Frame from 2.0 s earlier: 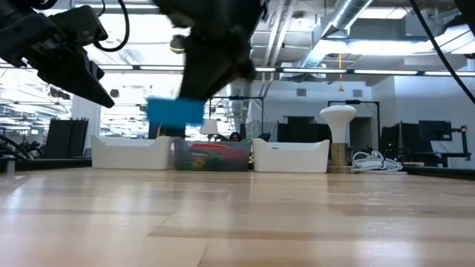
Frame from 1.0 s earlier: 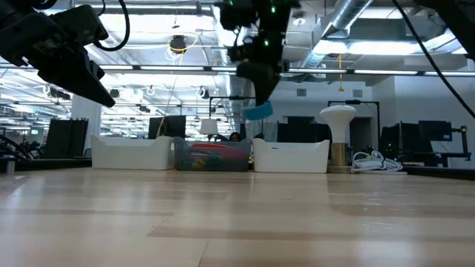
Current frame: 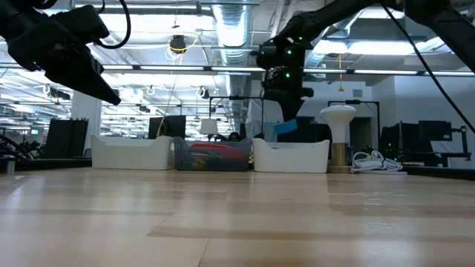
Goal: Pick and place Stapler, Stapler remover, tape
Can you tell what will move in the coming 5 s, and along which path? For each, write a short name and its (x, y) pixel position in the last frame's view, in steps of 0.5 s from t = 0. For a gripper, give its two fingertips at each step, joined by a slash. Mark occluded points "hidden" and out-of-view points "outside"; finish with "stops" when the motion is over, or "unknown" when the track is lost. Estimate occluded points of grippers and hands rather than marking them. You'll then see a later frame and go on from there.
blue tape roll: (285, 127) (291, 143) hidden hidden hidden hidden hidden hidden hidden hidden hidden
robot's left gripper: (120, 102)/(120, 102) (120, 102)/(120, 102) (120, 102)/(120, 102) (122, 100)/(122, 100) (126, 97)/(126, 97) (130, 69)/(130, 69) (115, 24)/(115, 24) (110, 1)/(110, 1) outside stops
robot's right gripper: (288, 125)/(289, 125) (293, 143)/(294, 142) (280, 140)/(285, 136) (272, 130)/(272, 129) (247, 67)/(247, 67) (264, 36)/(264, 36) (297, 32)/(297, 32) (335, 7)/(335, 7) outside outside outside

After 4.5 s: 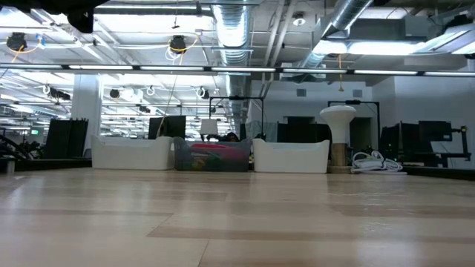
robot's right gripper: outside outside outside (395, 3)/(395, 3) (371, 41)/(371, 41) (367, 57)/(367, 57) (366, 64)/(366, 64) (367, 71)/(367, 71) stops

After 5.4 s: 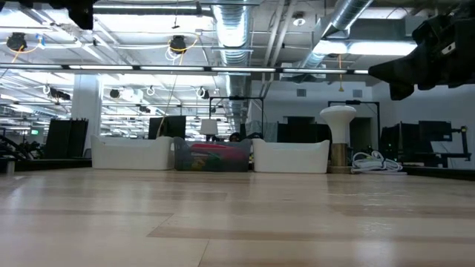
robot's left gripper: outside outside outside outside outside outside (111, 30)/(111, 30) (111, 50)/(111, 50) stops

